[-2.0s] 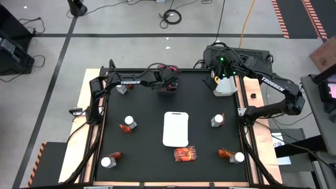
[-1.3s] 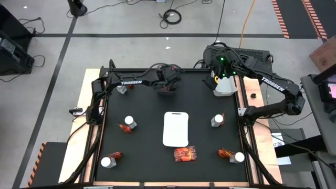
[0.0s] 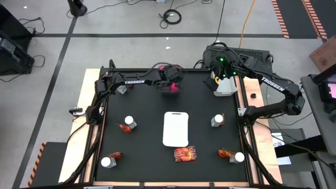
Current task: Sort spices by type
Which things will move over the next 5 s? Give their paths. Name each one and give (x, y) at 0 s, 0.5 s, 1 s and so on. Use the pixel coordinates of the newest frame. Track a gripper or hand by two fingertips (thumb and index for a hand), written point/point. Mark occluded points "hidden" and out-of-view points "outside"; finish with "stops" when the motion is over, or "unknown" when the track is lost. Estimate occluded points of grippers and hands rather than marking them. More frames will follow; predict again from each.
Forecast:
left gripper: (173, 83)/(172, 87) (175, 82)/(172, 86) (177, 81)/(171, 86) (178, 77)/(173, 83) (180, 73)/(175, 81) (182, 68)/(177, 78) (160, 68)/(158, 76) (151, 80)/(151, 89) (155, 97)/(156, 105) (158, 102)/(157, 109) (157, 102)/(156, 110)
right gripper: (212, 76)/(204, 81) (212, 76)/(204, 81) (212, 76)/(204, 81) (212, 76)/(203, 81) (212, 76)/(203, 81) (212, 76)/(203, 81) (207, 79)/(200, 85) (198, 99)/(197, 108) (193, 135)/(192, 146) (188, 148)/(187, 159) (189, 150)/(188, 159)

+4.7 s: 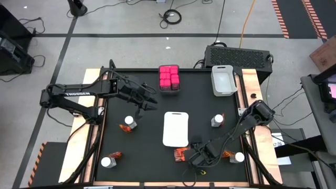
red spice packet: (185, 154) (185, 154) (186, 153) (187, 152) (191, 141) (192, 124) (188, 113) (185, 113) (183, 111) (181, 110) (179, 109)
left gripper: (158, 102)/(157, 109) (157, 103)/(156, 110) (156, 103)/(155, 110) (156, 103)/(155, 110) (163, 98)/(162, 105) (173, 95)/(171, 103) (181, 98)/(178, 105) (183, 101)/(181, 103) (182, 101)/(180, 103) (180, 100)/(179, 102) (178, 102)/(177, 104)
right gripper: (188, 149)/(187, 160) (190, 151)/(189, 158) (191, 153)/(190, 156) (192, 152)/(191, 154) (196, 139)/(196, 142) (198, 122)/(197, 124) (194, 110)/(193, 112) (192, 110)/(191, 112) (190, 108)/(189, 111) (188, 106)/(187, 110) (202, 108)/(200, 117)

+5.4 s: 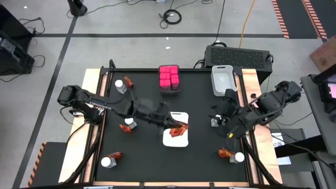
flat white tray: (176, 129) (176, 129) (176, 129) (174, 145) (175, 143) (176, 140) (175, 139) stops
red spice packet: (178, 130) (180, 134) (180, 140) (181, 144) (179, 137) (178, 131) (176, 130) (175, 129) (175, 132) (175, 136) (176, 144)
left gripper: (182, 125)/(181, 127) (182, 133)/(182, 135) (183, 137)/(183, 139) (184, 140)/(184, 143) (183, 136)/(182, 138) (181, 132)/(181, 134) (179, 129)/(179, 131) (177, 127)/(177, 129) (178, 130)/(177, 132) (179, 134)/(178, 136) (178, 143)/(178, 145)
right gripper: (211, 107)/(208, 116) (217, 116)/(215, 125) (216, 117)/(214, 126) (216, 117)/(214, 126) (215, 115)/(213, 125) (215, 114)/(213, 123) (215, 114)/(213, 123) (215, 114)/(213, 123) (214, 116)/(212, 125) stops

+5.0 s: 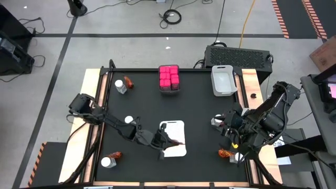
red spice packet: (176, 144) (177, 150) stops
left gripper: (178, 143)/(178, 145) (180, 148)/(180, 150) (180, 149)/(180, 151) (182, 151)/(177, 156) (174, 142)/(172, 154) (138, 139)/(136, 150) (123, 146)/(114, 154) (121, 149)/(113, 155) (120, 152)/(112, 156) (118, 153)/(113, 155) (119, 150)/(117, 152)
right gripper: (214, 118)/(212, 127) (211, 121)/(212, 132) (211, 122)/(212, 132) (211, 122)/(212, 132) (211, 121)/(211, 132) (211, 125)/(209, 136) (204, 129)/(202, 138) stops

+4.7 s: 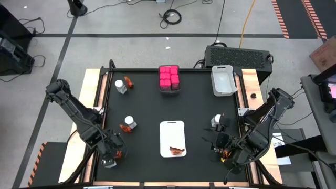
red spice packet: (116, 154) (122, 150) (155, 132) (172, 136) (174, 141) (175, 141) stops
left gripper: (117, 153)/(114, 154) (120, 148)/(119, 150) (152, 129)/(151, 131) (171, 133)/(170, 135) (173, 138)/(172, 140) (174, 139)/(173, 142) (175, 139)/(174, 145) (176, 135)/(175, 142) (159, 117)/(157, 126) (138, 96)/(134, 106) (134, 82)/(129, 90)

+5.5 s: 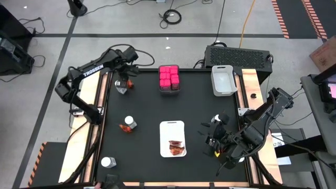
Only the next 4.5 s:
red spice packet: (129, 82) (129, 82) (129, 83) (135, 88) (149, 107) (166, 131) (172, 130) (174, 131) (174, 133) (174, 136)
left gripper: (133, 77)/(126, 81) (132, 80)/(125, 83) (129, 80)/(127, 82) (134, 84)/(132, 86) (147, 103)/(145, 104) (163, 126)/(161, 127) (171, 126)/(170, 128) (173, 128)/(172, 130) (173, 130)/(172, 132) (174, 133)/(173, 135)
human hand: (102, 188)/(99, 184) (107, 186)/(104, 178) (108, 188)/(104, 183) outside outside outside outside outside outside outside

